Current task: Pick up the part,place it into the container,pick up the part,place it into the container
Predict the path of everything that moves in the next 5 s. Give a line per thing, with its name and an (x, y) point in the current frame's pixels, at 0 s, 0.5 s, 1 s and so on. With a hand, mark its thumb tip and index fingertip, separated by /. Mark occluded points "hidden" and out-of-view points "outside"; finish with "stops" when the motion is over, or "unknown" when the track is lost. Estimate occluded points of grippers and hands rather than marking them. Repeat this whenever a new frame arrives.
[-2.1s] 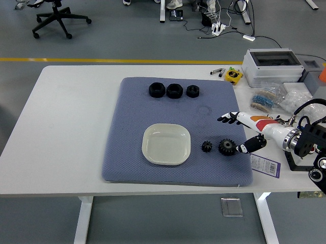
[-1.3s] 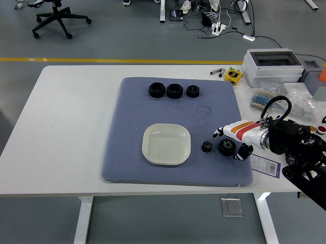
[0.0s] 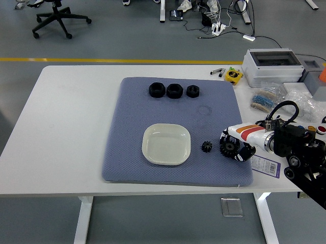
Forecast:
large black gear: (229, 147) (213, 134) (169, 138) (171, 145) (172, 147) stops
small black gear: (207, 146) (207, 146) (207, 146) (207, 146) (207, 146) (207, 146) (207, 146) (208, 145) (203, 138) (181, 137) (167, 139)
white five-fingered robot hand: (234, 158)/(221, 144) (215, 145)/(206, 130) (172, 147)/(161, 133) (174, 151)/(156, 134) (192, 149)/(169, 125) (211, 153)/(193, 130) (212, 151)/(202, 139) (213, 149)/(203, 141) (208, 141)/(198, 135) (186, 141)/(175, 134) (174, 144)/(162, 137)

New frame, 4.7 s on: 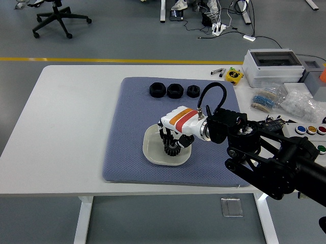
white five-fingered robot hand: (174, 144)/(162, 137) (174, 143)/(161, 137) (176, 147)/(162, 138) (181, 146)/(163, 130) (197, 112)/(181, 83) (203, 64)/(204, 24) (240, 38)/(234, 7) (291, 13)/(261, 5) (318, 39)/(287, 35) (325, 71)/(297, 64) (325, 77)/(296, 70)

